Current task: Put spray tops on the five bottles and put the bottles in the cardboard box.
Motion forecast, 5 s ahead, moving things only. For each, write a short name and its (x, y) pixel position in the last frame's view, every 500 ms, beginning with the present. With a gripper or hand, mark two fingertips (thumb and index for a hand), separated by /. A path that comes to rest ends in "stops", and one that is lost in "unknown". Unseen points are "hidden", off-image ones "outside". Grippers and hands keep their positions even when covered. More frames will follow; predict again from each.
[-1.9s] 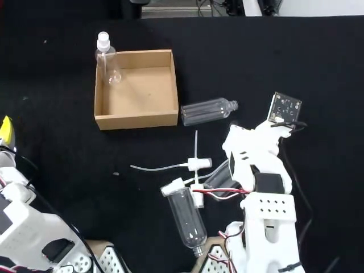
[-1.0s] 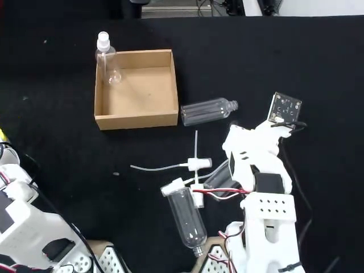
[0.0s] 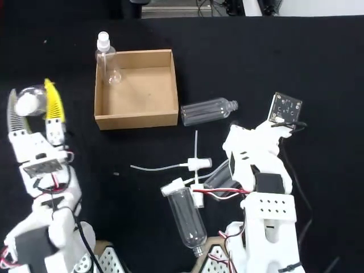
clear bottle with white spray top: (32, 101) (75, 85) (117, 68) (132, 62) (135, 65) (135, 72) (131, 77) (130, 79) stops
left gripper: (47, 79)/(14, 89) (90, 67)/(58, 71) (134, 55)/(102, 53) (149, 54)/(121, 51) (151, 55)/(124, 52) (150, 59)/(124, 56) (146, 65)/(120, 62) (143, 68)/(119, 65) stops
human hand: outside outside outside outside (136, 270)/(130, 258) (129, 271)/(123, 266) (119, 272)/(116, 269) (115, 272)/(113, 268) (114, 272)/(112, 268) outside outside

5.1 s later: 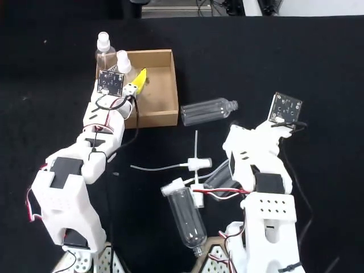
left gripper: (146, 68)/(118, 65) (146, 69)/(118, 65) (146, 69)/(118, 65) (147, 70)/(118, 66) (151, 76)/(118, 69) (148, 82)/(115, 75) (145, 89)/(113, 82) (143, 88)/(110, 82) (129, 99)/(93, 93) (110, 112)/(75, 107) (103, 105)/(78, 104)

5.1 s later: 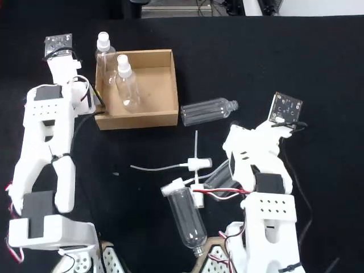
clear bottle with white spray top: (128, 83) (128, 83) (127, 84) (127, 85) (125, 86) (122, 88) (116, 93) (104, 100) (95, 105) (90, 108) (88, 110)
clear bottle with white spray top: (108, 60) (108, 60) (107, 60) (107, 61) (105, 62) (103, 64) (96, 70) (88, 74) (78, 79) (73, 81) (71, 83)
cardboard box: (136, 90) (136, 90) (136, 90) (136, 90) (134, 91) (130, 93) (125, 98) (115, 104) (105, 109) (99, 112) (97, 113)
left gripper: (101, 104)/(78, 104) (104, 106)/(85, 106) (107, 106)/(91, 106) (107, 106)/(93, 106) (105, 107)/(94, 107) (102, 108)/(96, 108) (97, 114)/(90, 114) (86, 119)/(80, 119) (77, 124)/(71, 124) (71, 126)/(65, 126) (70, 129)/(61, 129)

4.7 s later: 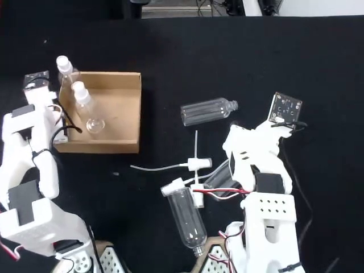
left gripper: (69, 127)/(64, 127) (70, 130)/(60, 131) (70, 134)/(56, 135) (70, 136)/(51, 138) (77, 129)/(54, 131) (91, 122)/(64, 121) (96, 119)/(68, 117) (99, 115)/(71, 112) (102, 111)/(73, 107) (103, 113)/(75, 108) (102, 117)/(77, 112)

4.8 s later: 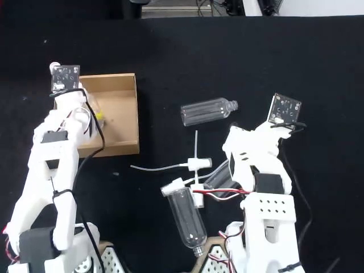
clear bottle with white spray top: (90, 106) (90, 106) (90, 106) (89, 106) (89, 104) (89, 101) (91, 97) (92, 93) (92, 87) (92, 83) (92, 82)
left gripper: (102, 117)/(77, 111) (100, 117)/(77, 113) (99, 117)/(78, 114) (97, 116)/(78, 114) (96, 114)/(78, 112) (98, 112)/(79, 110) (101, 110)/(82, 108) (104, 107)/(84, 105) (104, 101)/(83, 100) (104, 98)/(83, 97) (104, 98)/(83, 97)

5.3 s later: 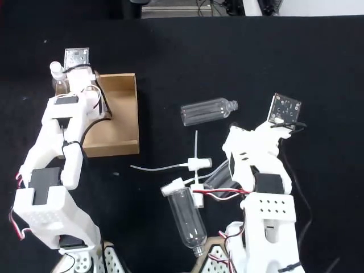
clear uncapped bottle: (208, 111) (208, 111) (208, 111) (208, 111) (208, 111) (208, 111) (208, 111) (208, 120) (207, 130) stops
left gripper: (105, 98)/(84, 97) (105, 96)/(83, 95) (102, 100)/(80, 98) (101, 124)/(75, 123) (107, 140)/(81, 138) (118, 149)/(95, 146) (129, 159)/(109, 155) (131, 161)/(111, 156) stops
right gripper: (239, 135)/(254, 140) (239, 135)/(254, 140) (239, 135)/(254, 140) (239, 135)/(254, 140) (237, 128)/(251, 133) (234, 115)/(247, 120) (230, 102)/(243, 107) (228, 109)/(240, 114) (231, 114)/(243, 118) (225, 117)/(238, 115) (213, 126)/(225, 119)

